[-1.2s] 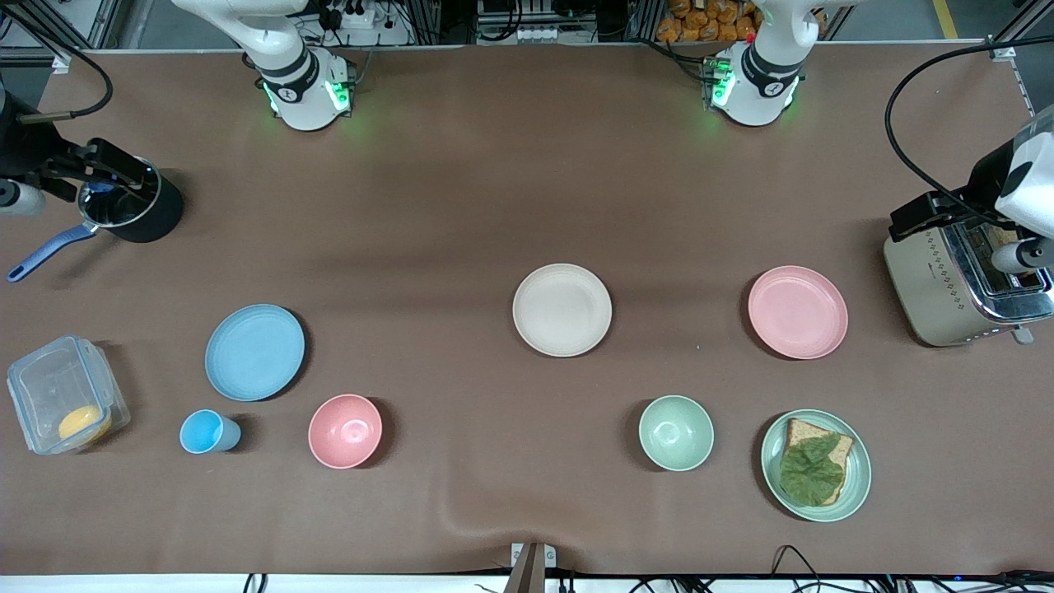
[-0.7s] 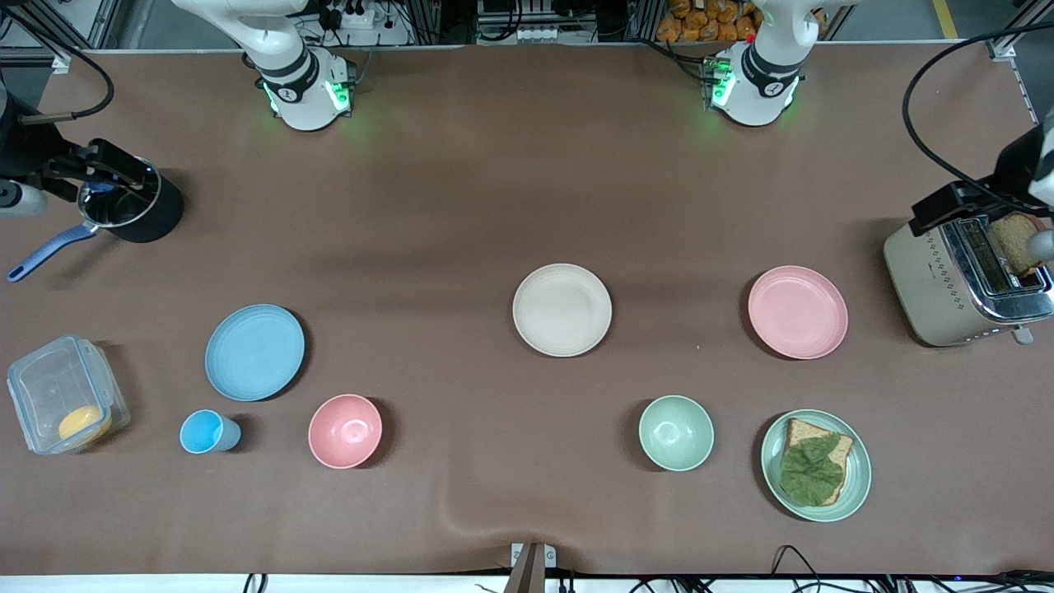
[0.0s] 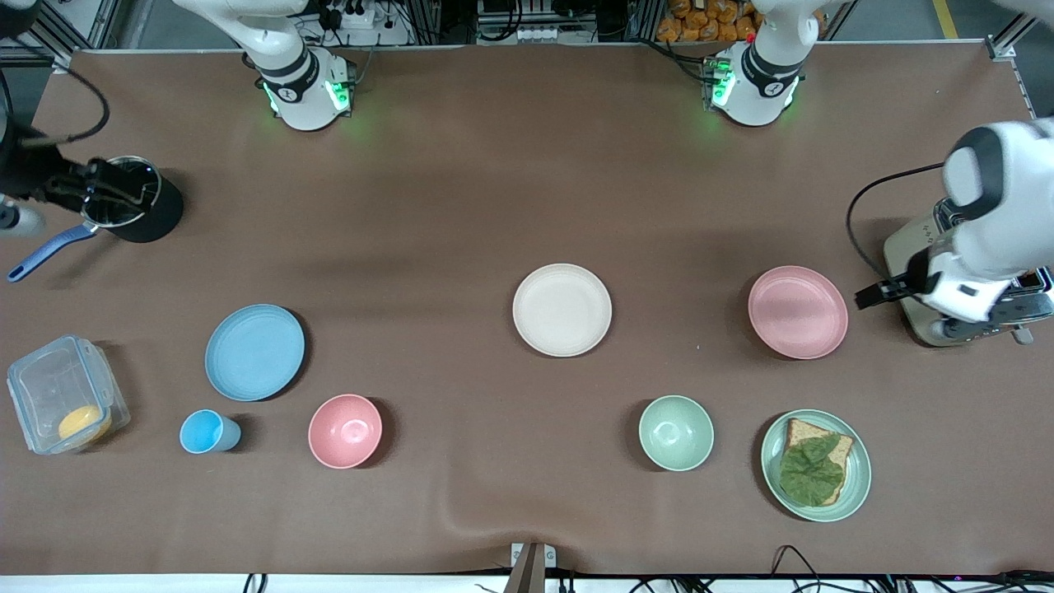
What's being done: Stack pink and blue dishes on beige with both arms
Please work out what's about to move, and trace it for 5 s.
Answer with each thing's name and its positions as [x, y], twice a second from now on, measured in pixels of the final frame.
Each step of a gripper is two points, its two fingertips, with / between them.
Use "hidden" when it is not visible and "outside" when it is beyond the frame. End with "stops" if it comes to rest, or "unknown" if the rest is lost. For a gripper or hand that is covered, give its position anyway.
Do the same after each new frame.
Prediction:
pink plate: [797, 311] [797, 311] [797, 311] [797, 311] [771, 315] [730, 320] [657, 308] [587, 291] [567, 294] [565, 302] [563, 310]
blue plate: [255, 352] [255, 352] [255, 352] [255, 352] [255, 352] [255, 352] [253, 354] [252, 357] [262, 352] [279, 341] [295, 329]
robot's left gripper: [861, 305]/[907, 290] [819, 305]/[859, 292] [818, 308]/[854, 294] [821, 309]/[852, 295] [835, 308]/[840, 306] [810, 319]/[812, 319] [701, 306]/[704, 306] [623, 293]/[625, 293] [611, 297]/[613, 297] [608, 306]/[610, 306] [600, 315]/[615, 318]
robot's right gripper: [85, 207]/[148, 207] [125, 305]/[172, 308] [154, 349]/[199, 352] [162, 357]/[206, 361] [178, 364]/[220, 367] [182, 361]/[223, 364] [201, 359]/[222, 360] [208, 358]/[213, 358] [211, 350]/[214, 350] [220, 331]/[222, 331] [245, 322]/[247, 322]

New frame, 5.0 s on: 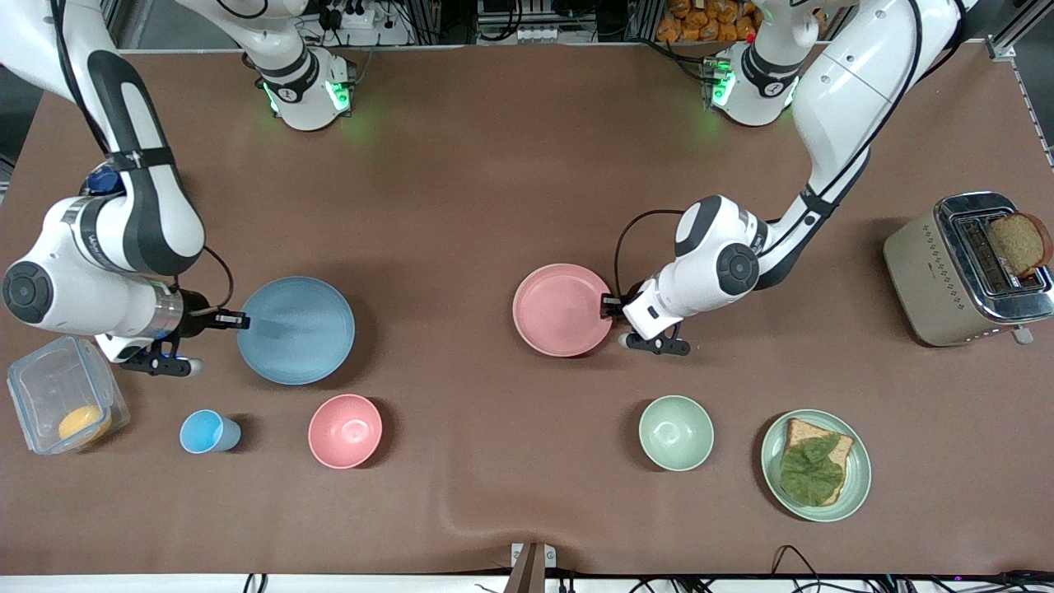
blue plate: [295, 329] [393, 318] [488, 307] [550, 303] [567, 302] stops
robot's left gripper: [600, 315]/[615, 318] [675, 350]/[722, 356] [856, 324]/[922, 323] [924, 236]/[1000, 228] [928, 227]/[1000, 216] [914, 226]/[984, 217] [912, 223]/[983, 216] stops
robot's right gripper: [245, 322]/[247, 322] [313, 310]/[315, 311] [442, 284]/[444, 285] [511, 281]/[513, 283] [525, 278]/[527, 279] [529, 277]/[531, 279] [479, 273]/[507, 290] [293, 301]/[335, 314] [193, 283]/[242, 283] [113, 245]/[177, 238] [84, 217]/[152, 211]

